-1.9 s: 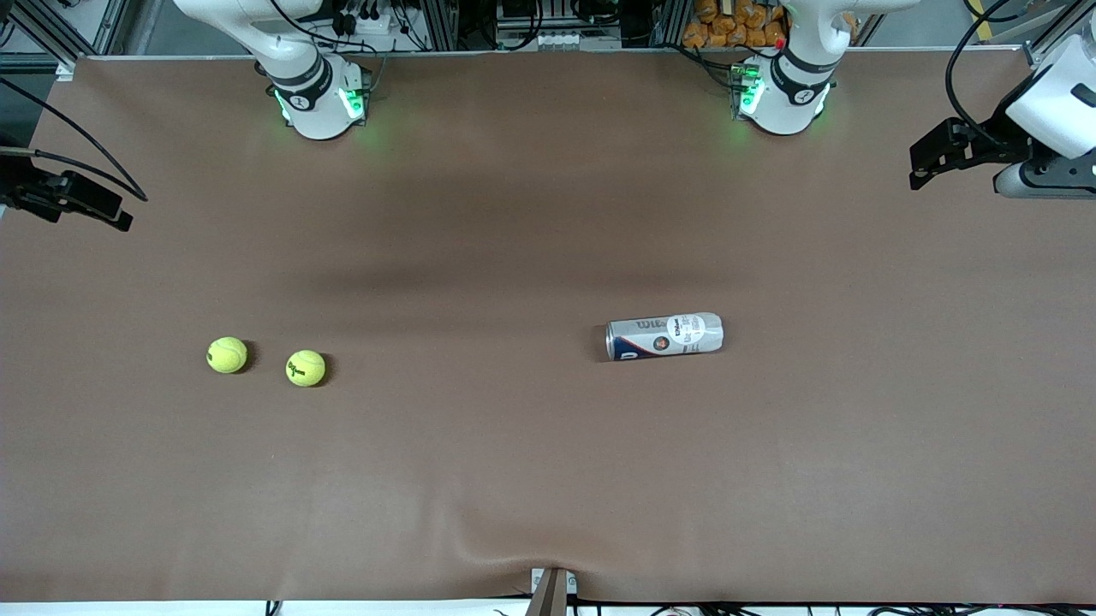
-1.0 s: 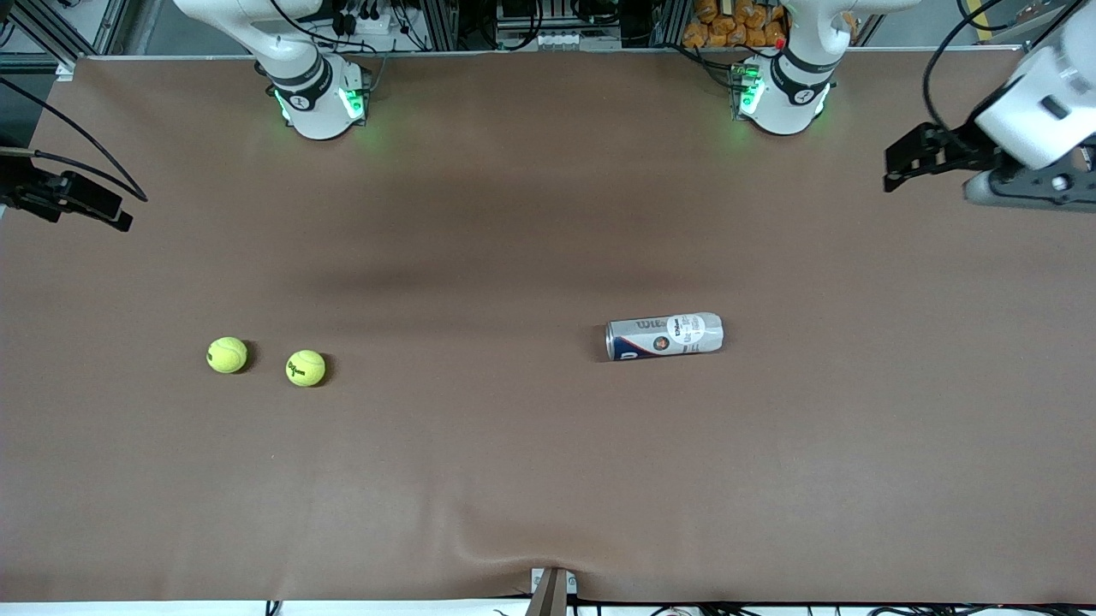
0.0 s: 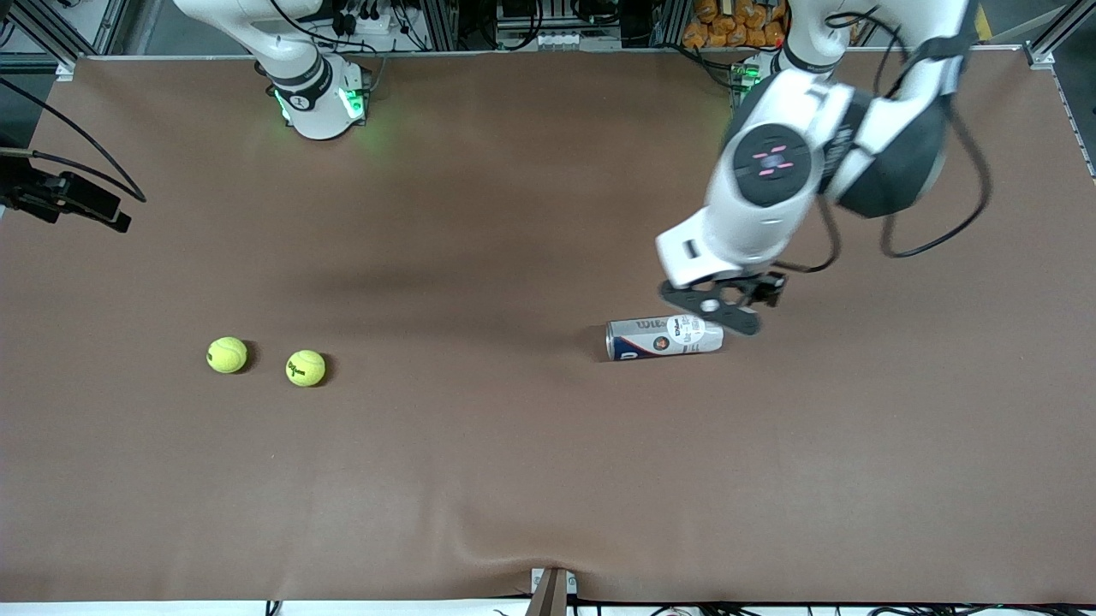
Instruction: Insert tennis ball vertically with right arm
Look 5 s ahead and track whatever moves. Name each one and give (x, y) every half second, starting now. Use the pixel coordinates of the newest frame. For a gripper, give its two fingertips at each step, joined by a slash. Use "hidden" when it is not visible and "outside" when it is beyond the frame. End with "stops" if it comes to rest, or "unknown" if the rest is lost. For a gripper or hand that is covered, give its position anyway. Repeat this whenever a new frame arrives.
robot's left gripper: (689, 277)/(746, 299) (665, 298)/(708, 330) (670, 307)/(701, 345) (671, 307)/(698, 345) (673, 305)/(695, 345) (673, 308)/(688, 350) (674, 313)/(685, 355) stops
robot's right gripper: (61, 218)/(126, 226) (86, 245)/(149, 254) (134, 268)/(194, 275) (169, 293)/(226, 298) (210, 326)/(261, 331) (234, 347)/(284, 351) (245, 358)/(293, 361) (260, 363)/(306, 366) (271, 364)/(315, 367) (277, 364)/(320, 368) (286, 365)/(316, 368)

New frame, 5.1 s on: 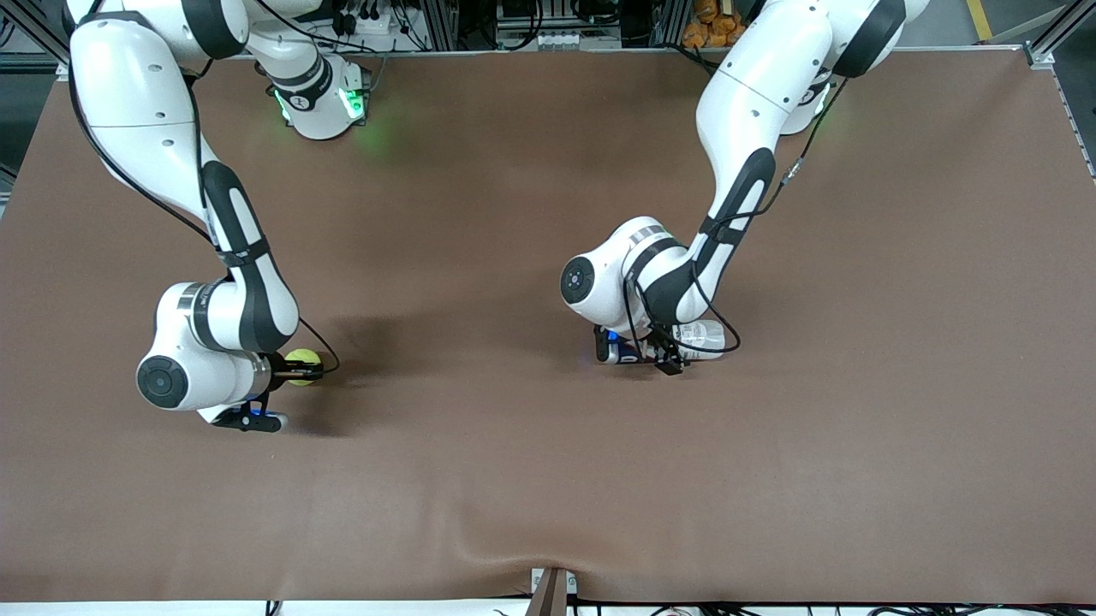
yellow tennis ball: (303, 366) (275, 364) (245, 359) (198, 324) (143, 284) (142, 282) (144, 284) (144, 284) (144, 284) (144, 284) (191, 286)
white and blue tennis ball can: (666, 342) (666, 342) (666, 342) (661, 343) (619, 332) (537, 324) (483, 328) (462, 326) stops
robot's left gripper: (680, 320)/(686, 362) (678, 322)/(683, 364) (678, 325)/(683, 362) (678, 329)/(682, 360) (629, 315)/(632, 347) (542, 315)/(551, 346) (481, 324)/(494, 355) (449, 322)/(465, 352) stops
robot's right gripper: (287, 365)/(316, 368) (287, 365)/(317, 368) (232, 359)/(266, 363) (181, 320)/(219, 326) (126, 279)/(170, 286) (128, 280)/(172, 288) (129, 281)/(173, 288) (129, 281)/(173, 288) (129, 281)/(173, 288) (130, 281)/(174, 288) (165, 279)/(208, 291)

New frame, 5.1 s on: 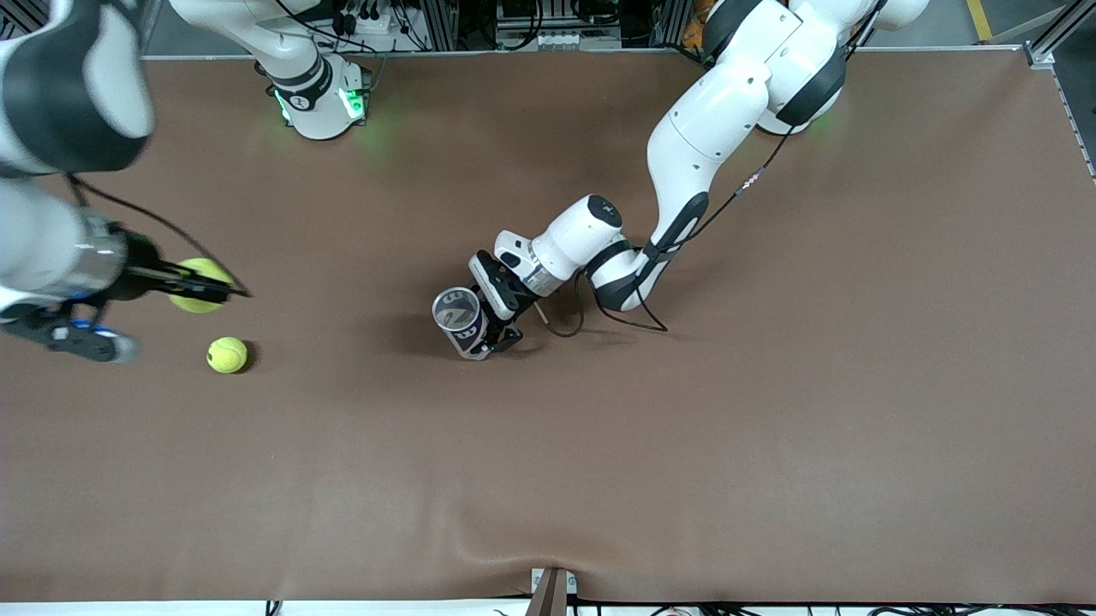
yellow tennis ball: (199, 286) (320, 299) (409, 317) (441, 311) (443, 306) (448, 308) (464, 326) (472, 338) stops
robot's right gripper: (182, 279)/(225, 292) (305, 291)/(343, 310) (417, 312)/(450, 334) (418, 297)/(451, 315) (424, 292)/(457, 309) (430, 297)/(463, 314) (423, 292)/(470, 317) (354, 305)/(404, 327) (212, 338)/(267, 351) (171, 366)/(226, 370) (184, 375)/(234, 374)

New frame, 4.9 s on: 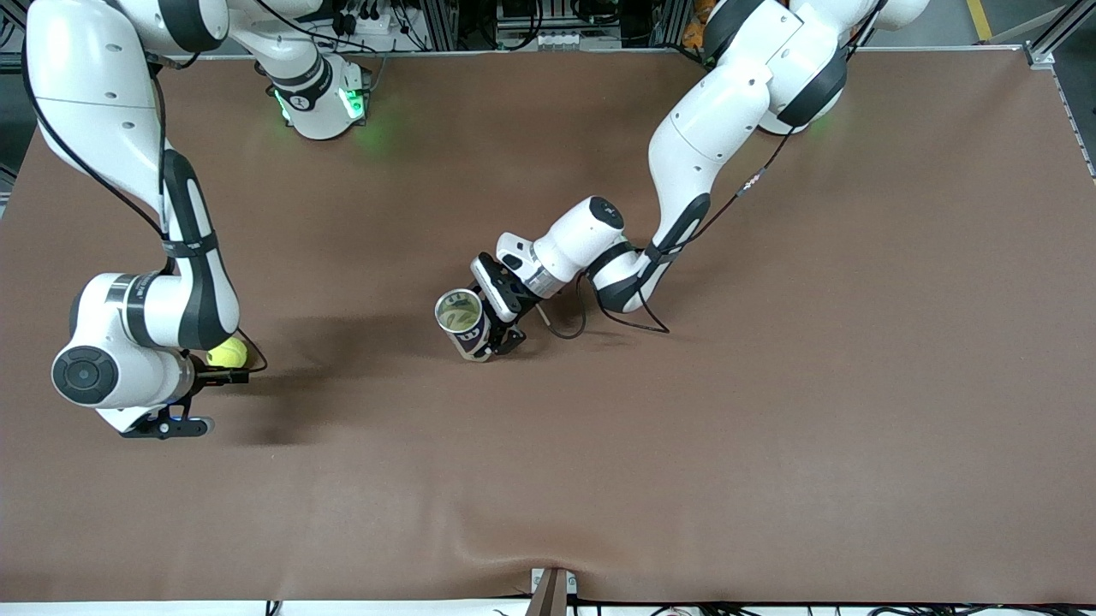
yellow tennis ball: (226, 354) (226, 354) (225, 354) (224, 353) (237, 345) (299, 326) (382, 307) (440, 307) (462, 311) (465, 321) (468, 329)
robot's right gripper: (185, 376)/(236, 376) (182, 369)/(232, 369) (194, 361)/(242, 360) (204, 360)/(235, 360) (213, 349)/(246, 353) (280, 330)/(314, 338) (362, 306)/(394, 322) (431, 303)/(461, 323) (440, 308)/(469, 327) (436, 306)/(471, 329) (427, 304)/(472, 334)

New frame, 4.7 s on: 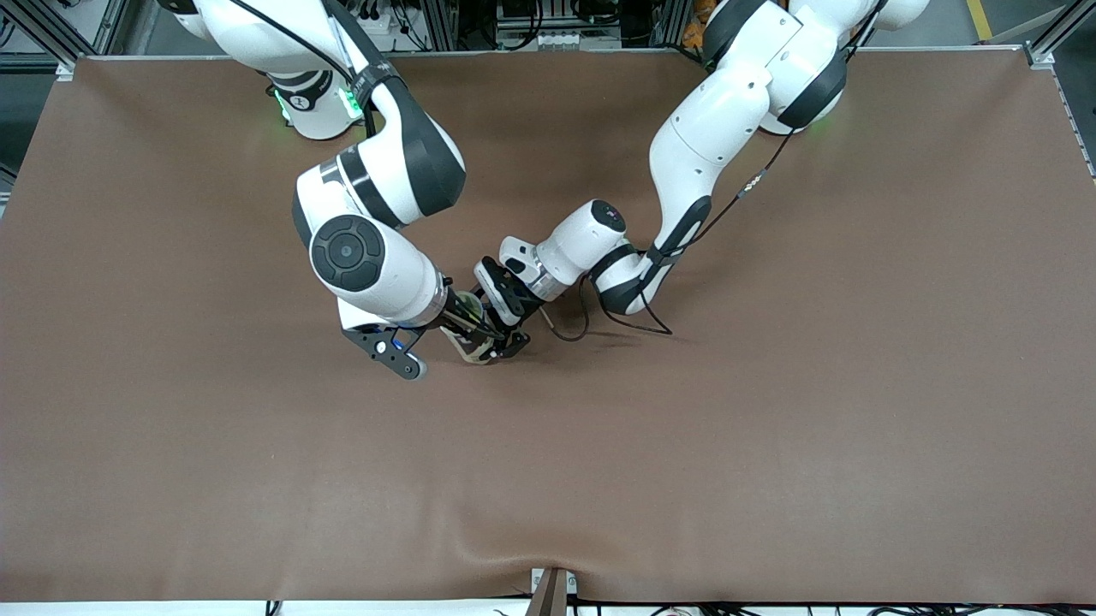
robot's left gripper: (461, 324)/(481, 358) (462, 322)/(484, 359) (466, 321)/(488, 359) (469, 321)/(491, 358) (476, 317)/(498, 355) (486, 315)/(509, 352) (488, 317)/(512, 355) (483, 312)/(508, 351) (491, 306)/(517, 346) (538, 293)/(570, 334) (601, 291)/(640, 331)
robot's right gripper: (431, 302)/(475, 331) (407, 300)/(453, 329) (238, 289)/(290, 317) (114, 288)/(168, 312) (116, 289)/(172, 310) (100, 295)/(157, 313) (80, 300)/(138, 309) (52, 275)/(116, 275) (90, 268)/(159, 263) (76, 235)/(149, 225) (72, 232)/(144, 228)

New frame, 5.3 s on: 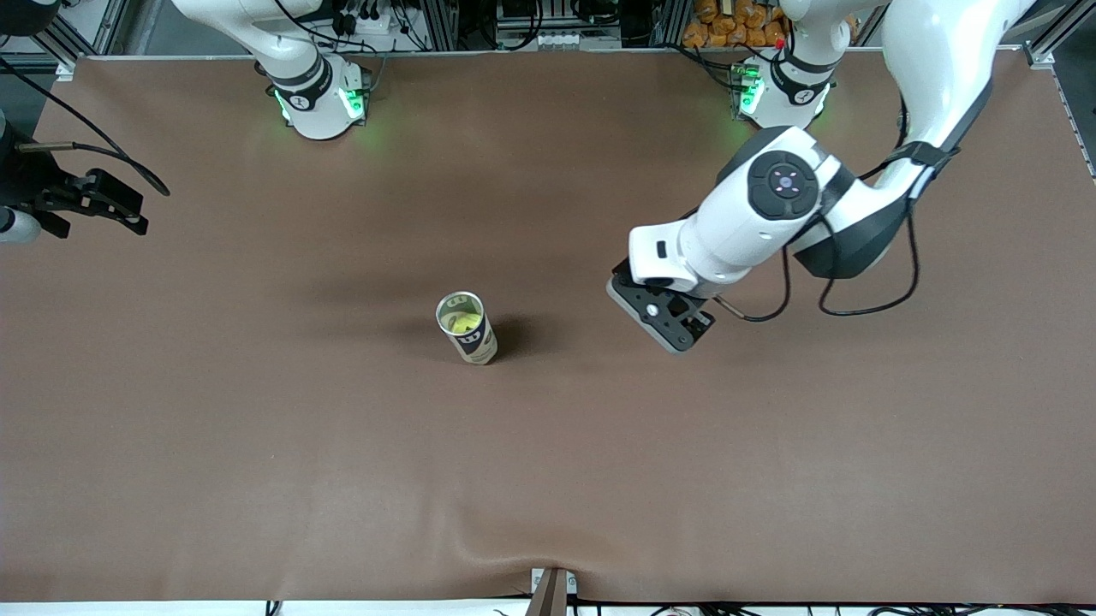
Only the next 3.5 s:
robot's left gripper: (623, 297)/(665, 337) (665, 321)/(714, 357) (681, 313)/(733, 343) (700, 308)/(755, 334) (768, 333)/(829, 347) (871, 299)/(942, 298) (903, 232)/(976, 228) (917, 178)/(991, 174)
robot's right gripper: (72, 233)/(144, 230) (59, 233)/(131, 233) (49, 230)/(118, 236) stops

